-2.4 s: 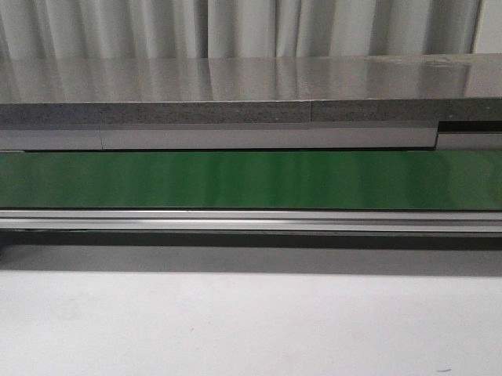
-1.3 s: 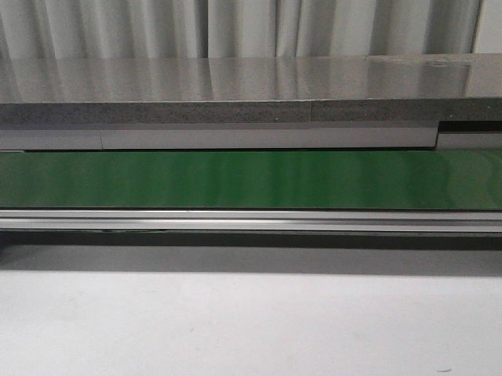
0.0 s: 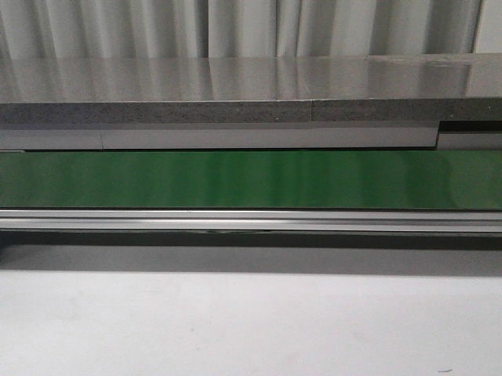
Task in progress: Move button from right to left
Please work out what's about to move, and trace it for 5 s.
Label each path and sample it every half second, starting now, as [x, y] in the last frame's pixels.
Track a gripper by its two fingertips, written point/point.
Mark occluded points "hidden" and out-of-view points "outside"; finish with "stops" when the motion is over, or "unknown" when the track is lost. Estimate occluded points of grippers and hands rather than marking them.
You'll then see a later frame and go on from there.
black push button with yellow cap: hidden hidden hidden hidden hidden hidden hidden hidden hidden [493, 162] [477, 168]

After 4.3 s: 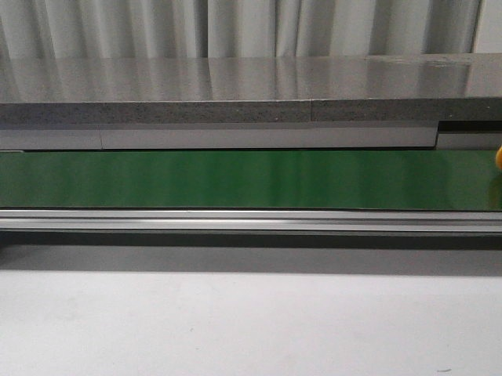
black push button with yellow cap: [500, 159] [485, 165] [465, 170] [429, 169] [392, 169] [354, 169] [316, 169] [278, 169] [242, 170] [208, 170] [174, 170]

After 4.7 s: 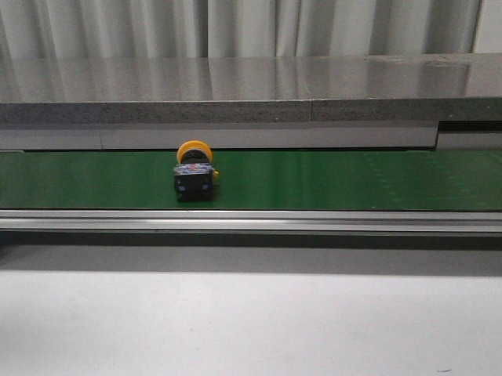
black push button with yellow cap: [195, 170] [160, 170] [125, 171] [93, 171] [79, 159] hidden hidden hidden hidden hidden hidden
black robot gripper: outside outside [58, 146]/[132, 140] [60, 178]/[125, 176] [58, 174]/[105, 171] outside outside outside outside outside outside

